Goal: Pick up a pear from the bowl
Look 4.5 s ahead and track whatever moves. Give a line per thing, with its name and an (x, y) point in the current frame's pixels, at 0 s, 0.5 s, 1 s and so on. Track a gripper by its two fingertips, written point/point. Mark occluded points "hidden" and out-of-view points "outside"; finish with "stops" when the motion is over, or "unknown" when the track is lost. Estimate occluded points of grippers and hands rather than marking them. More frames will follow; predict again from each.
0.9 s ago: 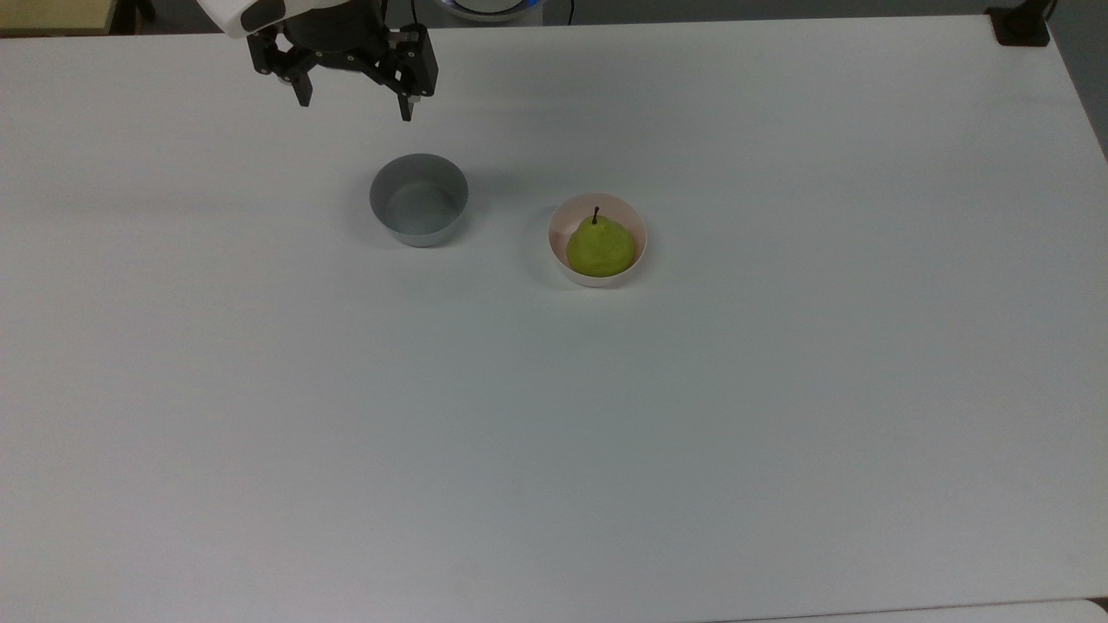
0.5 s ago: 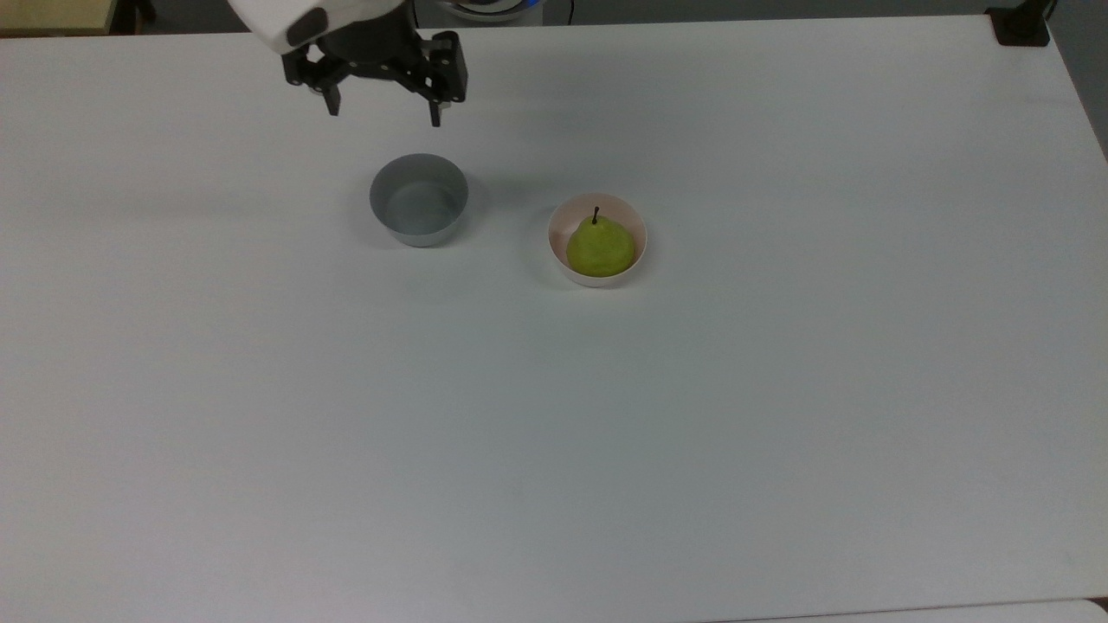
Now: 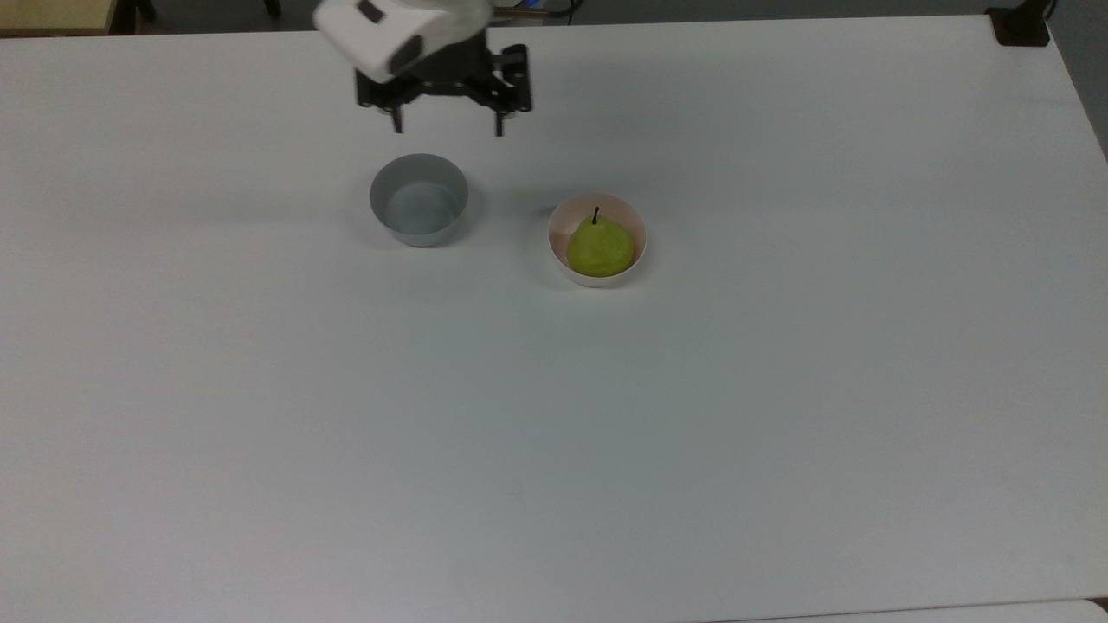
green pear: (601, 246) (601, 246) (601, 246) (597, 246) (585, 239) (500, 229) (380, 276) (388, 301) (393, 316) (393, 317)
gripper: (406, 126)/(497, 129) (540, 193)/(618, 181) (562, 253)/(630, 238) (567, 260)/(623, 246) (570, 249)/(627, 235) (454, 227)/(524, 223) (345, 275)/(415, 279) (354, 302)/(421, 305) (349, 303)/(428, 307) (327, 252)/(414, 261)

